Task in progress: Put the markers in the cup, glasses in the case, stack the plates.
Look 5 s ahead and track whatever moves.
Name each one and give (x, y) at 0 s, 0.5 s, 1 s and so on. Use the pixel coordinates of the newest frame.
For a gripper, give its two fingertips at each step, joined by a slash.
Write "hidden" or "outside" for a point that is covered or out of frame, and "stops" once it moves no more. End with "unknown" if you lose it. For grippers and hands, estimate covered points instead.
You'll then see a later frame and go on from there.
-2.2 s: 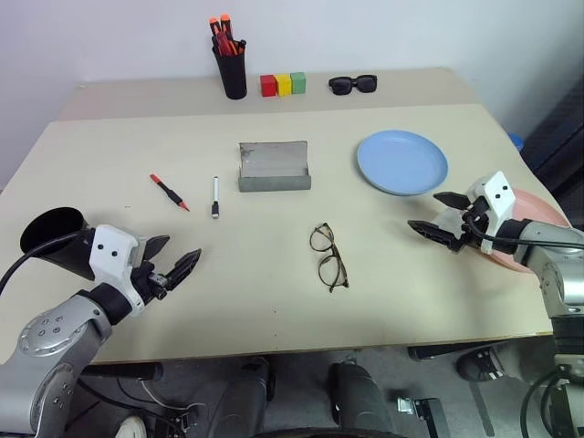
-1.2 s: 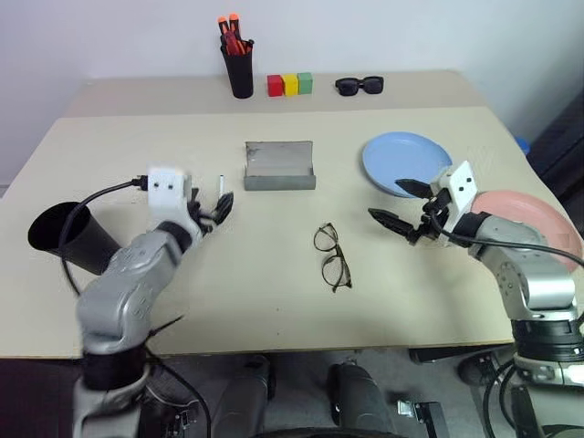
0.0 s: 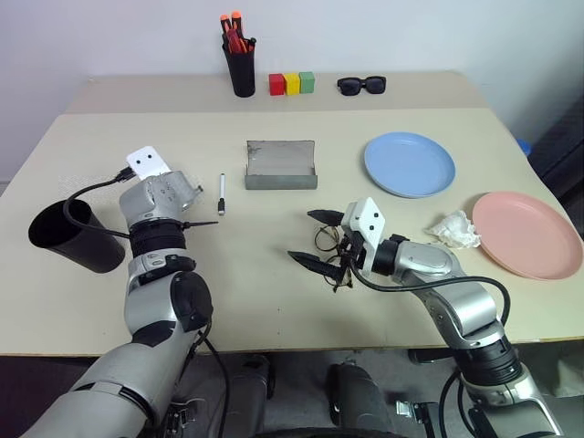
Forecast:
red and black marker: hidden hidden hidden hidden hidden hidden (80, 227) hidden (68, 224) stops
white marker with black cap: (215, 197) (215, 197) (215, 197) (215, 197) (215, 197) (215, 197) (215, 197) (215, 197) (215, 197) hidden (93, 71)
left gripper: (164, 189)/(189, 189) (83, 143)/(94, 144) (0, 115)/(0, 116) (0, 171)/(0, 173) (20, 211)/(25, 210) (18, 224)/(40, 209) (9, 202)/(57, 179) (72, 150)/(131, 142) (184, 189)/(216, 191) (203, 194)/(220, 196) (142, 131)/(150, 131)
right gripper: (307, 213)/(287, 252) (302, 203)/(282, 241) (296, 192)/(275, 229) (289, 186)/(269, 224) (288, 184)/(268, 222) (288, 184)/(267, 222) (289, 184)/(268, 223) (303, 181)/(281, 218) (324, 178)/(301, 213) (326, 185)/(303, 220) (316, 189)/(295, 226)

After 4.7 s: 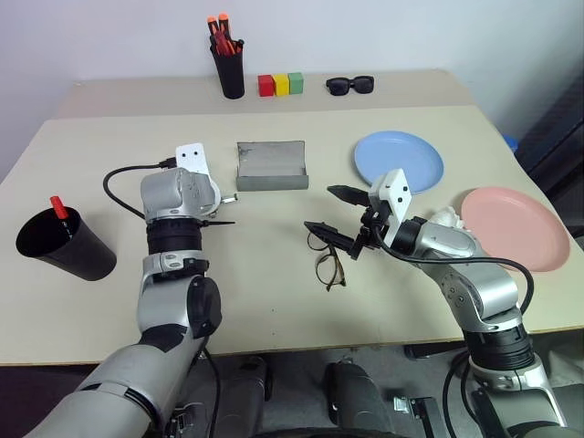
white marker with black cap: hidden (93, 71) hidden hidden hidden (71, 240) stops
gray glasses case: (275, 167) (275, 167) (275, 167) (275, 167) (275, 167) (275, 167) (273, 167) (267, 165) (261, 186) (259, 215) (257, 222)
left gripper: (207, 197)/(214, 197) (99, 87)/(108, 87) (28, 161)/(31, 160) (0, 200)/(5, 194) (24, 193)/(53, 179) (147, 117)/(201, 126) (250, 155)/(271, 169) (262, 173)/(269, 180) (254, 203)/(259, 209) (247, 235)/(251, 242) (258, 215)/(263, 234)
right gripper: (327, 188)/(304, 223) (309, 190)/(289, 228) (290, 194)/(273, 235) (281, 195)/(264, 237) (281, 194)/(264, 236) (294, 191)/(274, 231) (327, 189)/(305, 226) (351, 190)/(327, 226) (357, 194)/(332, 229) (352, 205)/(328, 240) (351, 221)/(327, 249)

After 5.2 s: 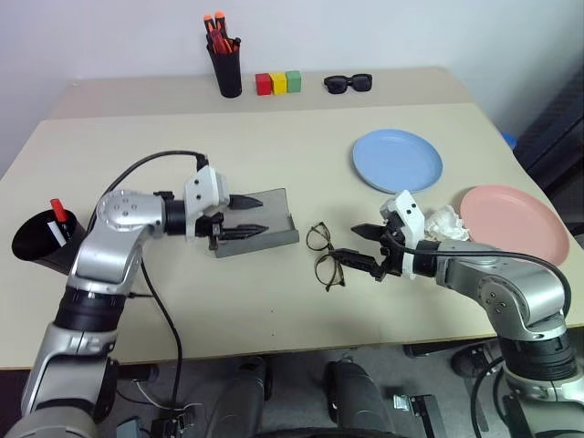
gray glasses case: (255, 223) (255, 223) (255, 223) (253, 224) (250, 226) (252, 227) (254, 230) (257, 228) (259, 227) (257, 235) (255, 245)
tortoiseshell eyeglasses: (329, 256) (329, 256) (329, 255) (323, 243) (299, 204) (254, 213) (257, 229) (259, 231) (260, 230) hidden hidden
left gripper: (264, 203)/(269, 227) (255, 233)/(264, 256) (245, 248)/(257, 271) (232, 250)/(245, 271) (205, 249)/(220, 267) (193, 252)/(210, 268) (196, 239)/(212, 253) (211, 202)/(218, 206) (235, 170)/(239, 173) (246, 201)/(250, 205) (252, 230)/(256, 234)
right gripper: (350, 228)/(327, 252) (338, 238)/(318, 251) (332, 245)/(319, 251) (327, 236)/(323, 239) (304, 197)/(301, 202) (259, 206)/(255, 210) (268, 219)/(261, 230) (299, 213)/(279, 246) (326, 229)/(317, 263) (351, 215)/(337, 247) (372, 194)/(357, 218)

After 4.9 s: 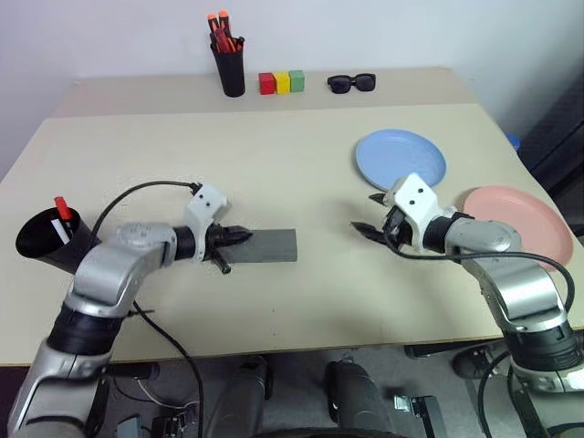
blue plate: (402, 162) (402, 162) (405, 161) (474, 150) (535, 224) (526, 229) stops
crumpled white tissue: (448, 227) (448, 227) (448, 227) (448, 227) (448, 227) (448, 227) (455, 226) (473, 223) (531, 241) (538, 255) hidden
left gripper: (249, 230)/(254, 235) (263, 228)/(266, 232) (276, 239)/(279, 244) (303, 235)/(307, 240) (328, 245)/(331, 250) (326, 245)/(328, 251) (328, 238)/(331, 243) (331, 239)/(333, 244) (321, 231)/(324, 236) (253, 208)/(257, 211) (211, 208)/(214, 211)
right gripper: (368, 196)/(350, 223) (388, 184)/(381, 197) (389, 179)/(384, 189) (451, 180)/(446, 188) (510, 246)/(505, 255) (500, 212)/(469, 245) (462, 216)/(441, 243) (478, 224)/(468, 234) (521, 223)/(508, 237) (458, 190)/(434, 217) (402, 188)/(383, 214)

